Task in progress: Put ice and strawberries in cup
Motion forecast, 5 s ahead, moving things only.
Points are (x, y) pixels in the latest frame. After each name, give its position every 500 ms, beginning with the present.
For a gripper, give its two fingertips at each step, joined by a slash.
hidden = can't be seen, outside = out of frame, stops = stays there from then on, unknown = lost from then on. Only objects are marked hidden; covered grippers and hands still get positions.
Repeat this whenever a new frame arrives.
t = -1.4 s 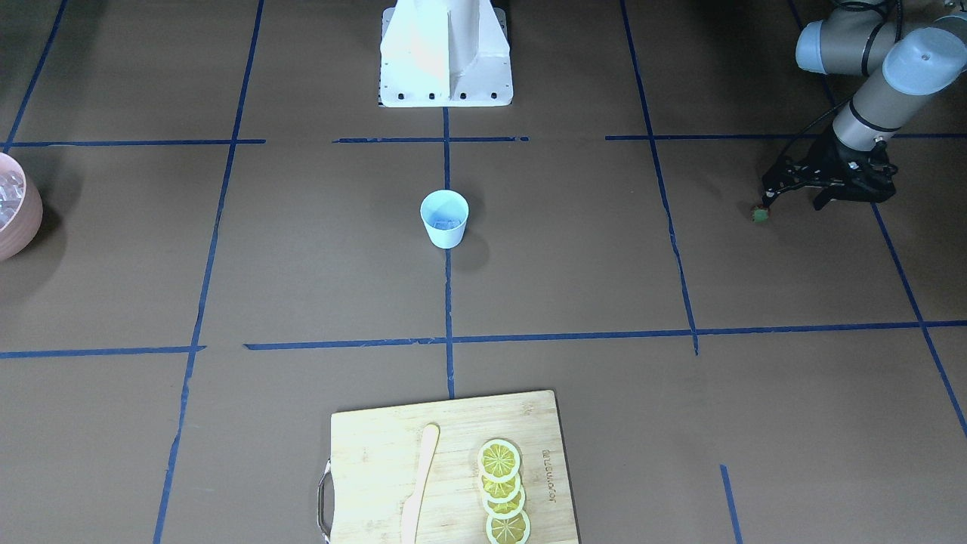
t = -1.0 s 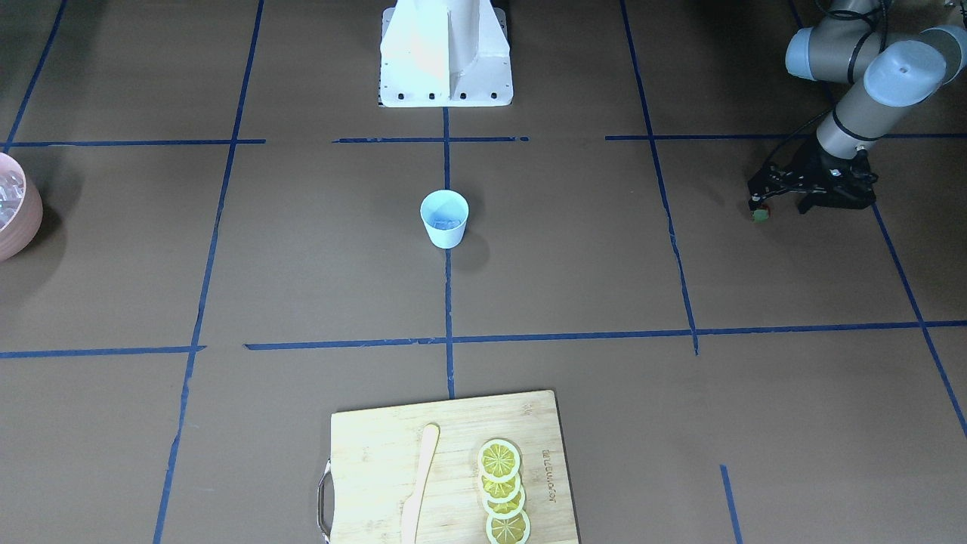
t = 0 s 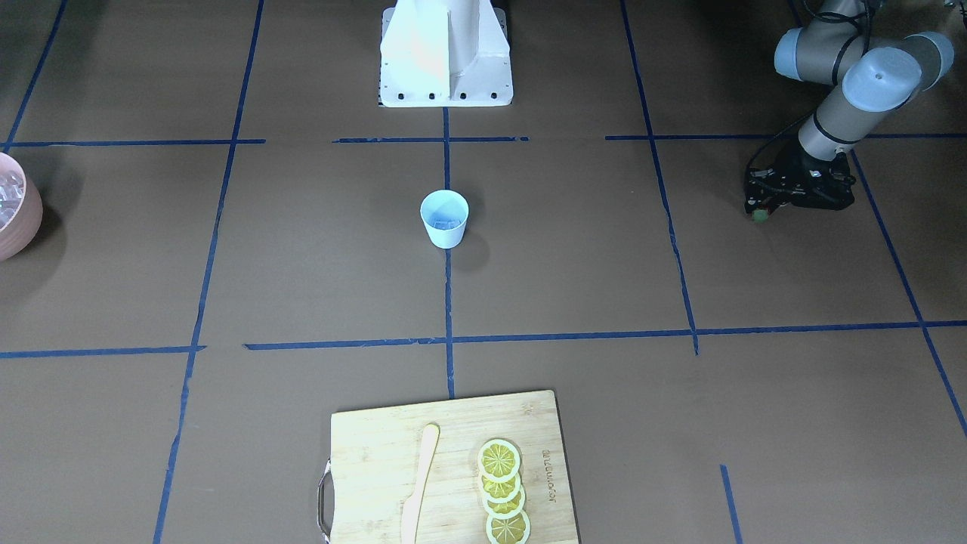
red strawberry with green top: (760, 213) (734, 207) (709, 201) (618, 196) (516, 194) (466, 201) (446, 211) (452, 224) stops
robot's left gripper: (771, 211)/(743, 208) (758, 208)/(743, 206) (726, 194)/(711, 193) (623, 188)/(606, 190) (500, 199)/(482, 203) (454, 203)/(437, 208) (453, 197)/(434, 203) (470, 188)/(420, 202) (532, 191)/(478, 197) (719, 230)/(660, 222) (962, 224)/(900, 210)

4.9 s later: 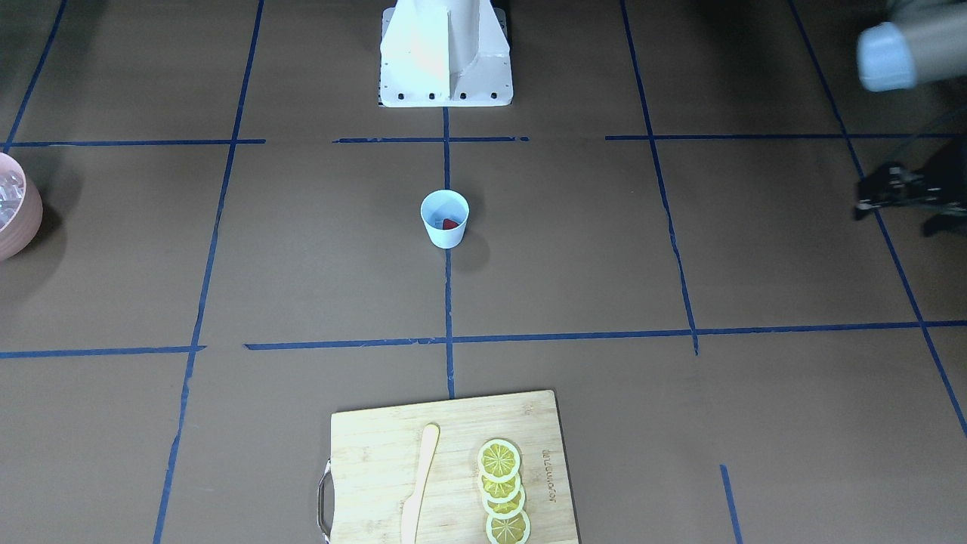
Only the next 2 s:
robot's left gripper: (920, 231)/(857, 216) outside/(963, 185) outside stops

